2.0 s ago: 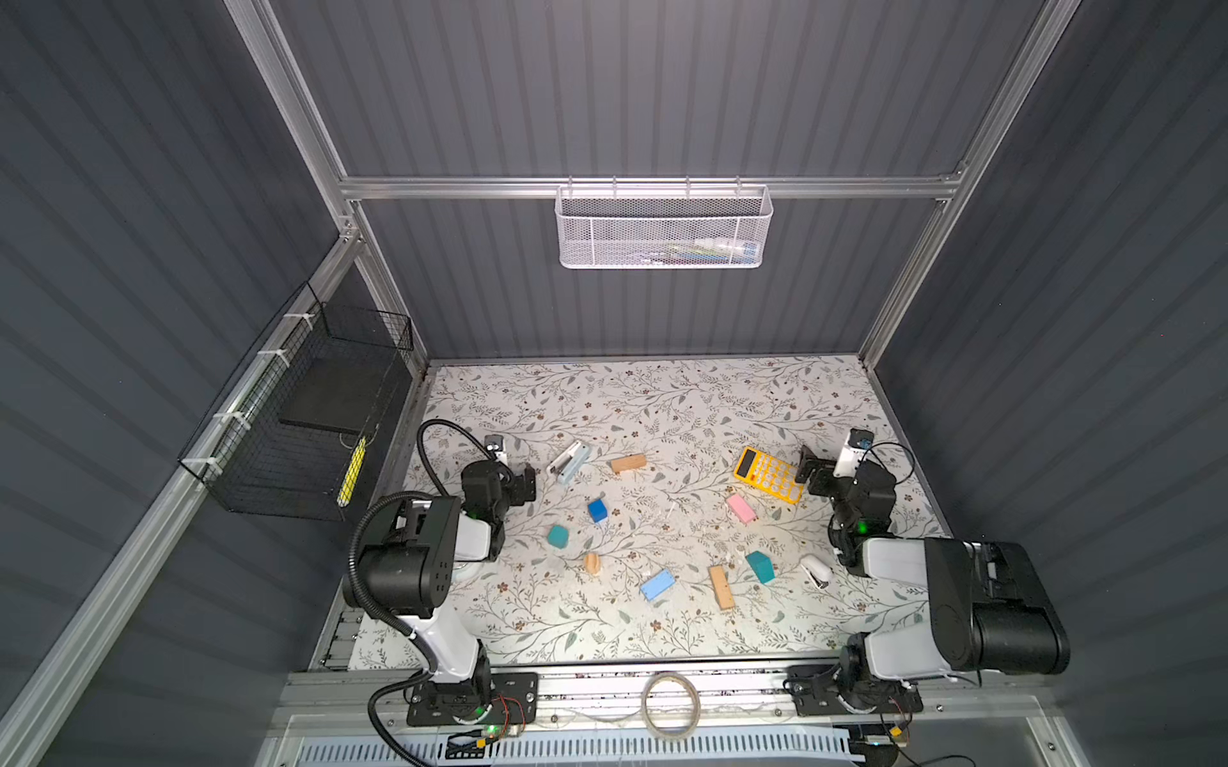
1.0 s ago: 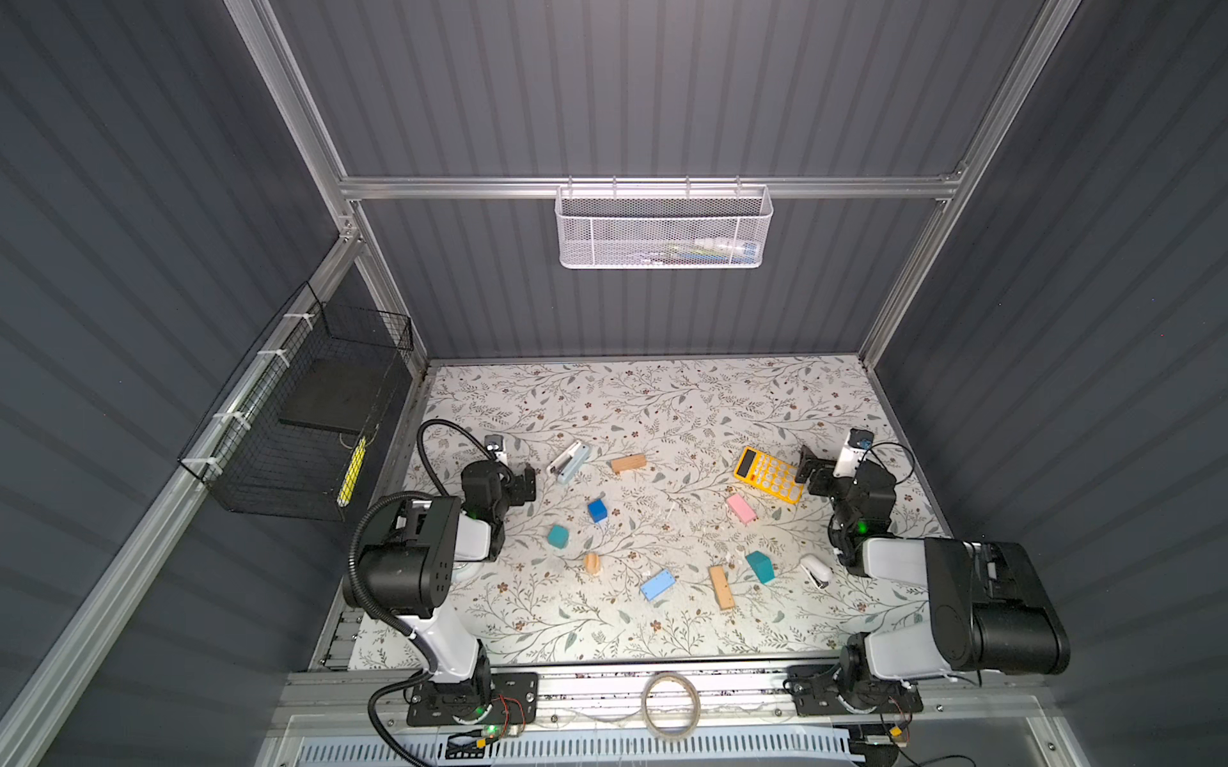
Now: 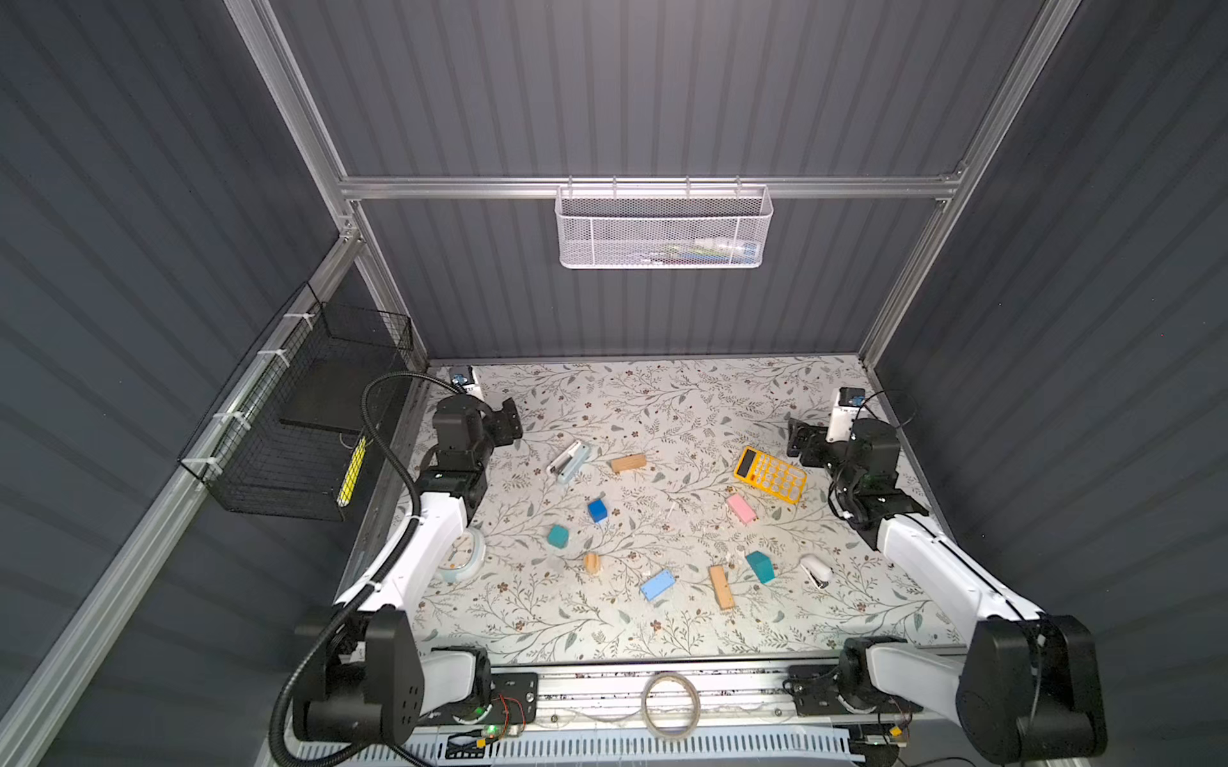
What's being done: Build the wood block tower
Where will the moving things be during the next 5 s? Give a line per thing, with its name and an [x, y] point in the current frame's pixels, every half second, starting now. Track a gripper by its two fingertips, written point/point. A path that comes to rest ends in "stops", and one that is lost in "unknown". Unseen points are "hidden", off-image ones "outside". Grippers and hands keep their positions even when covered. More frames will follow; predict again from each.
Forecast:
robot's left gripper: [472, 409]/[514, 402] [526, 428]/[567, 419] [525, 445]/[567, 434] [514, 449]/[557, 438] stops
robot's right gripper: [789, 421]/[833, 424] [697, 425]/[738, 420] [626, 452]/[667, 439] [606, 459]/[647, 445] [602, 466]/[642, 452] [603, 467]/[643, 452] [605, 470]/[643, 456] [609, 468]/[640, 458] [632, 472]/[665, 465] [643, 471]/[677, 467] [643, 471]/[676, 468]

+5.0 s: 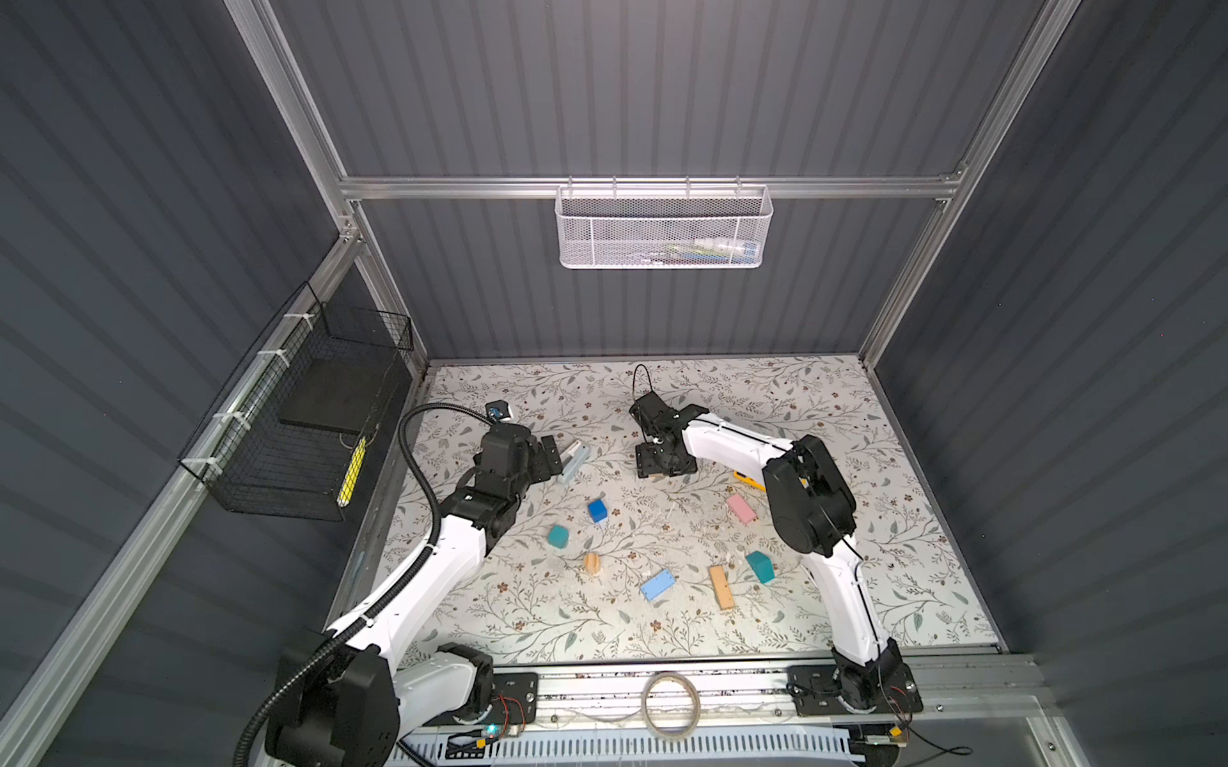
robot's left gripper: [505, 453]/[551, 442] [505, 453]/[552, 442] [504, 453]/[552, 441] [509, 451]/[556, 443] [591, 453]/[631, 469] [674, 512]/[701, 556] [709, 541]/[724, 593] [717, 560]/[726, 612] [717, 568]/[726, 619] [719, 573]/[727, 612] [715, 571]/[727, 609]
robot's right gripper: [643, 471]/[676, 468] [641, 474]/[678, 471] [638, 475]/[681, 470] [640, 444]/[685, 441] [683, 378]/[729, 383] [714, 396]/[754, 405] [768, 403]/[807, 415] [781, 408]/[820, 421] stops

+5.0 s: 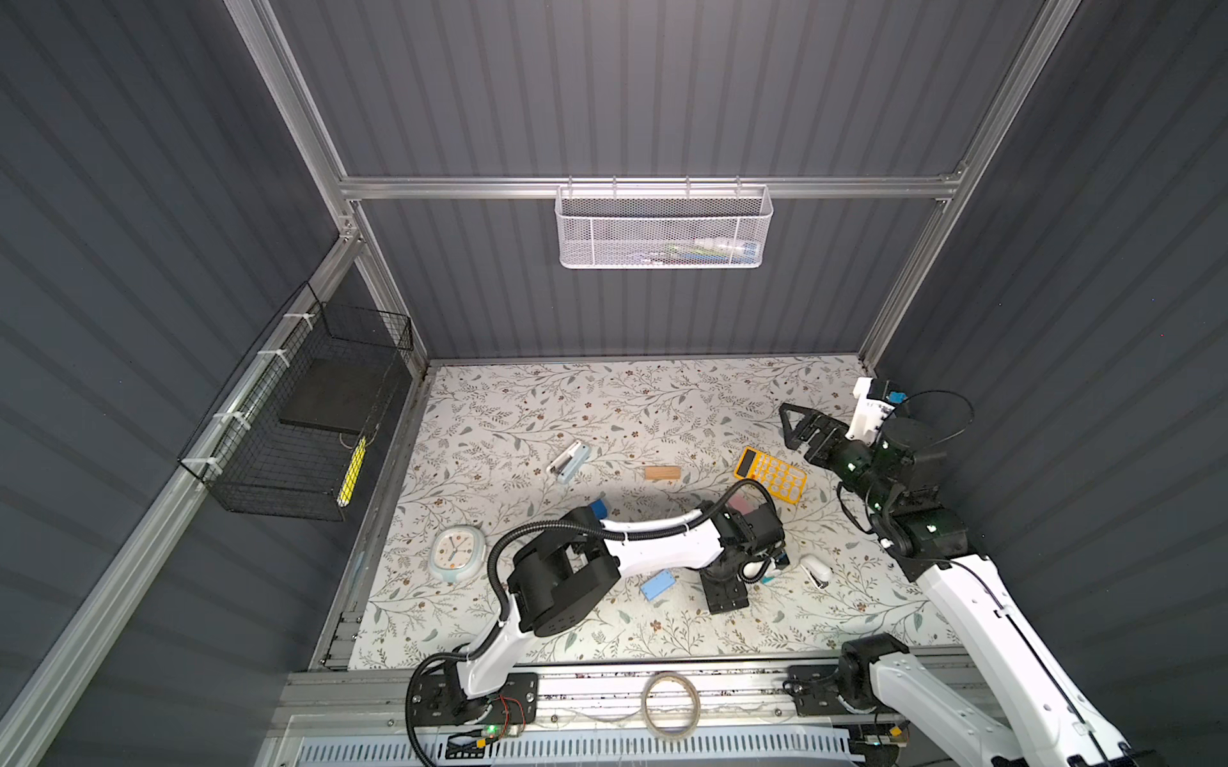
robot's left gripper: [715, 571]/[727, 609] [698, 531]/[722, 563] [647, 506]/[681, 519] [635, 497]/[670, 501] [641, 497]/[674, 498] [643, 493]/[676, 493] stops

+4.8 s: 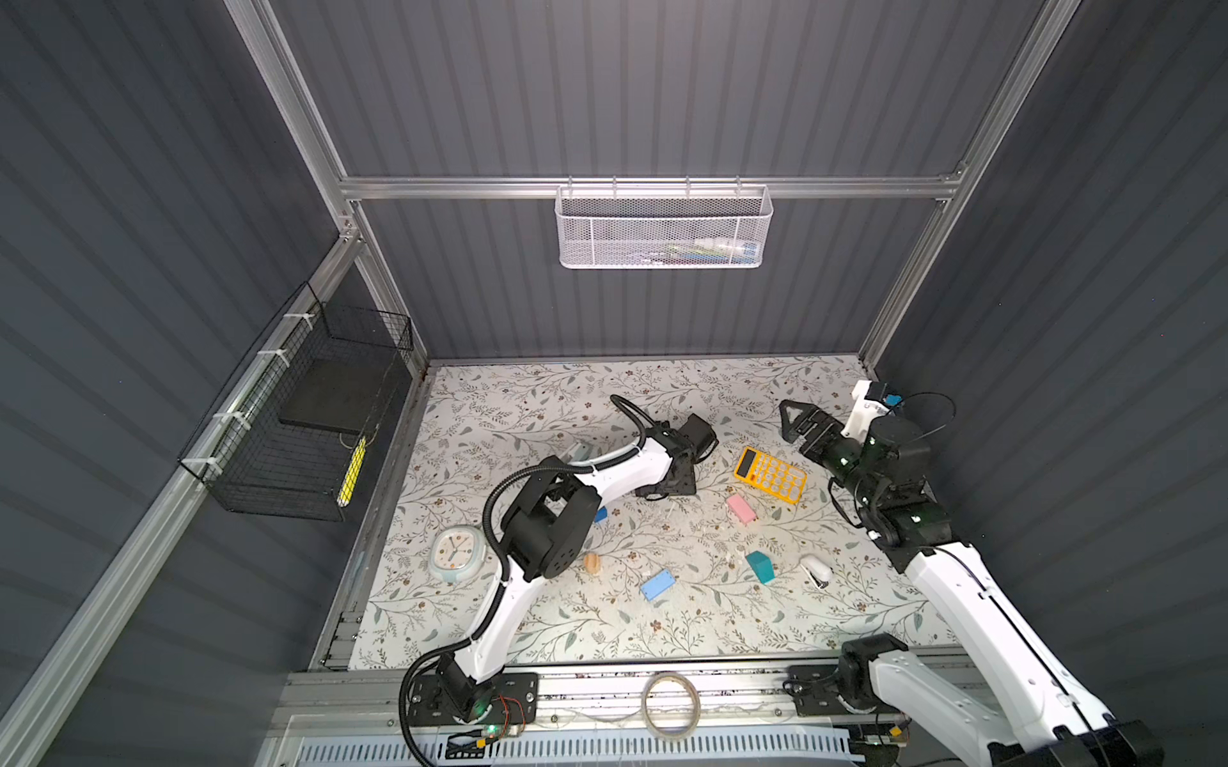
robot's left gripper: [645, 486]/[678, 484] [644, 484]/[677, 482] [642, 483]/[675, 481] [638, 482]/[677, 480] [639, 483]/[682, 481] [644, 451]/[691, 449] [602, 421]/[654, 415] [560, 434]/[610, 424] stops
robot's right gripper: [783, 403]/[817, 425] [783, 402]/[817, 424] [783, 402]/[818, 424] [783, 402]/[818, 424] [784, 402]/[818, 424] [782, 402]/[816, 424] [733, 410]/[762, 431] [685, 431]/[715, 451] [666, 444]/[697, 463] [659, 453]/[689, 472] [655, 451]/[685, 469]

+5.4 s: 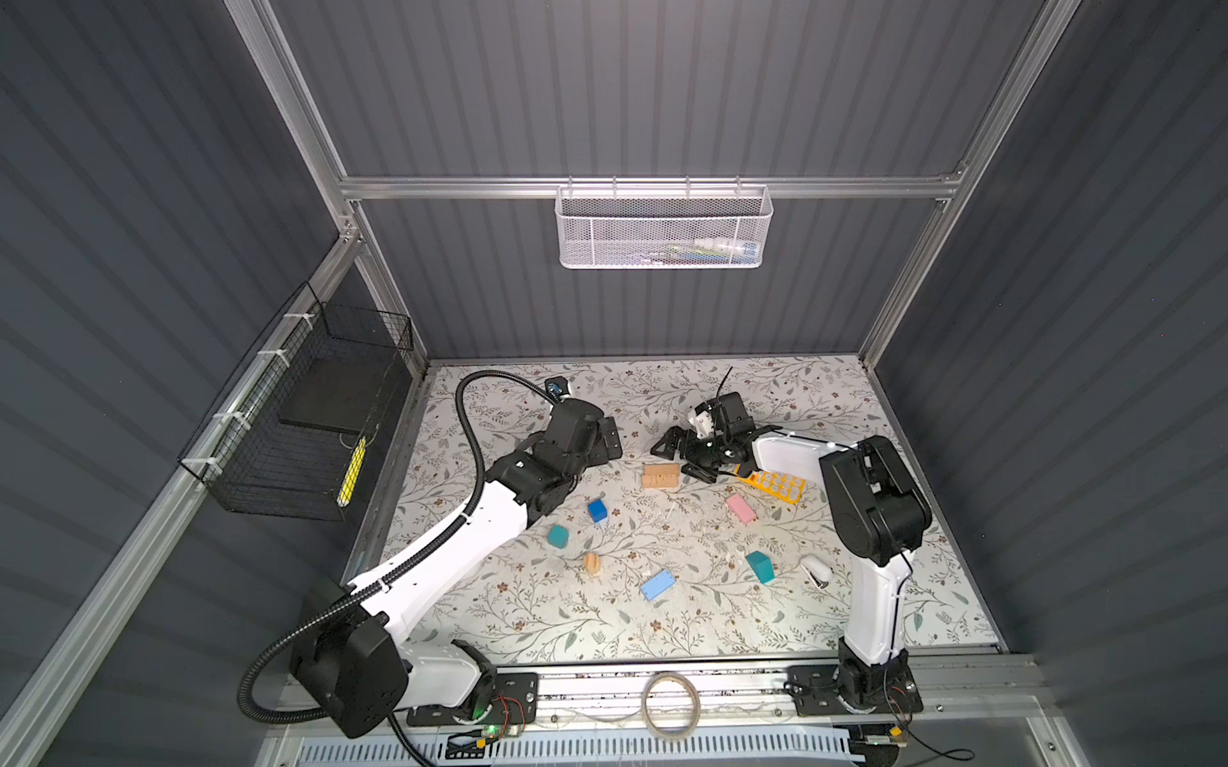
robot's right gripper: [650, 452]/[680, 470] [648, 452]/[677, 470] [646, 451]/[676, 469] [645, 452]/[675, 470] [645, 452]/[675, 470] [646, 453]/[675, 470] [646, 453]/[675, 471] [645, 453]/[675, 471] [652, 450]/[682, 469] [662, 427]/[691, 444] [693, 394]/[736, 408]

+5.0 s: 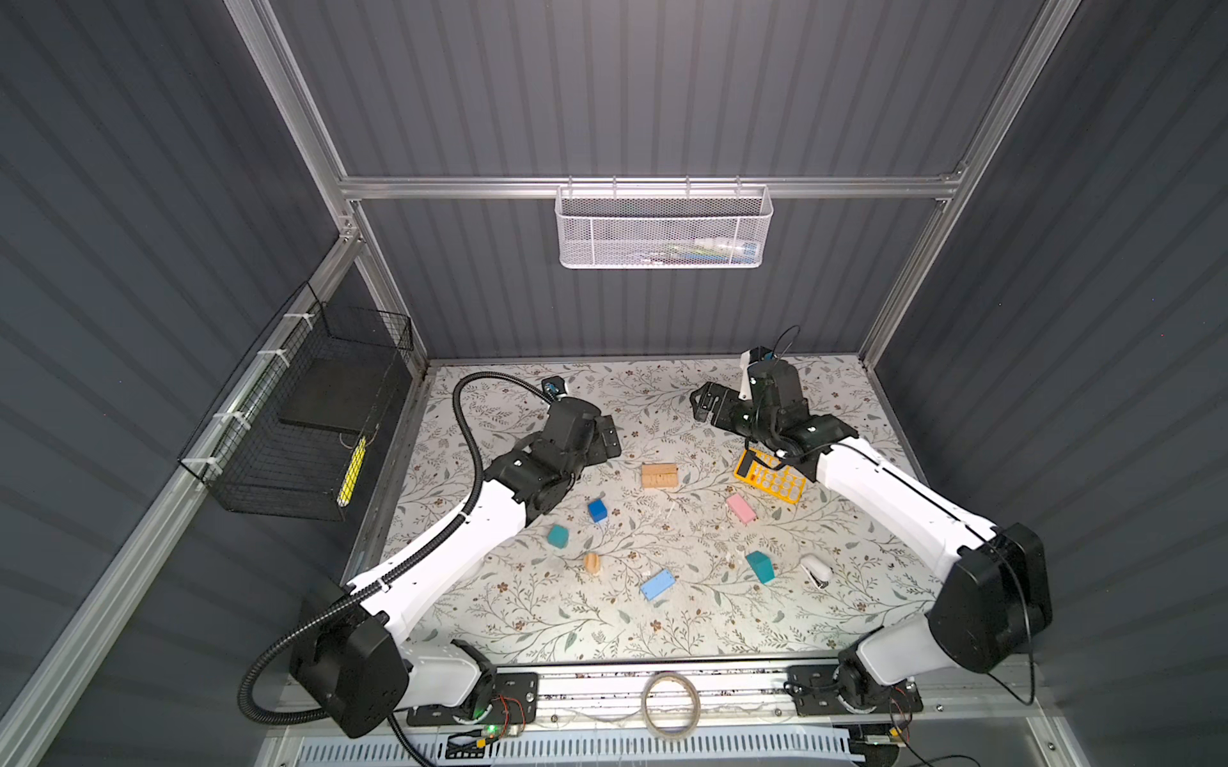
robot's left gripper: [558, 437]/[608, 425] [558, 439]/[607, 428] [548, 438]/[599, 426] [546, 437]/[596, 426] [545, 438]/[595, 427] [543, 438]/[593, 428] [532, 440]/[583, 428] stops
robot's right gripper: [691, 396]/[732, 410] [728, 383]/[770, 408] [719, 421]/[763, 433] [720, 496]/[770, 499] [716, 511]/[765, 513] [709, 518]/[758, 520] [654, 567]/[702, 550] [635, 596]/[681, 572] stops

